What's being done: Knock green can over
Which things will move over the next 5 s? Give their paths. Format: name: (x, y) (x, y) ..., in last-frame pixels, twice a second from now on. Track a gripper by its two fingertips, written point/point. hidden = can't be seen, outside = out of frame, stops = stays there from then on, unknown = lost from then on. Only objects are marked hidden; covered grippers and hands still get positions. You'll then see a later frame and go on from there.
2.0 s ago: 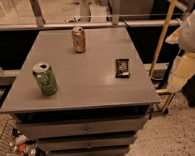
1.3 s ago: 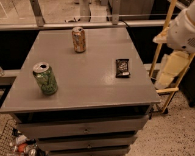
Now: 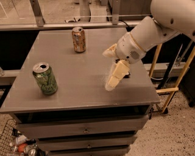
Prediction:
green can: (45, 79) (45, 79) (45, 79) (45, 79) (45, 78) (45, 78) (44, 77) (49, 73) (51, 70) (51, 68) (51, 68)
robot gripper: (108, 90)/(103, 54) (92, 91)/(88, 57) (77, 93)/(73, 59) (63, 97)/(61, 64) (54, 96)/(54, 68) (49, 93)/(50, 71) (44, 89)/(47, 75) (49, 84)/(50, 70) (53, 82)/(53, 68) (55, 81)/(54, 67) (56, 81)/(55, 67)

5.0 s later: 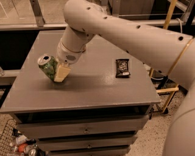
green can: (51, 68) (51, 68) (54, 66) (54, 57) (51, 56) (51, 64) (51, 69) stops
robot gripper: (56, 81)/(55, 67) (56, 81)/(55, 67) (62, 78)/(60, 64) (63, 69)/(62, 56) (63, 66)/(62, 54) (63, 73)/(62, 61) (63, 76)/(62, 64) stops

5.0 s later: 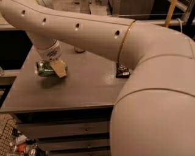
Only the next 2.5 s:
robot gripper: (63, 76)/(62, 64) (63, 77)/(62, 63) (63, 78)/(62, 62) (66, 84)/(63, 55) (69, 83)/(66, 54) (73, 82)/(69, 53)

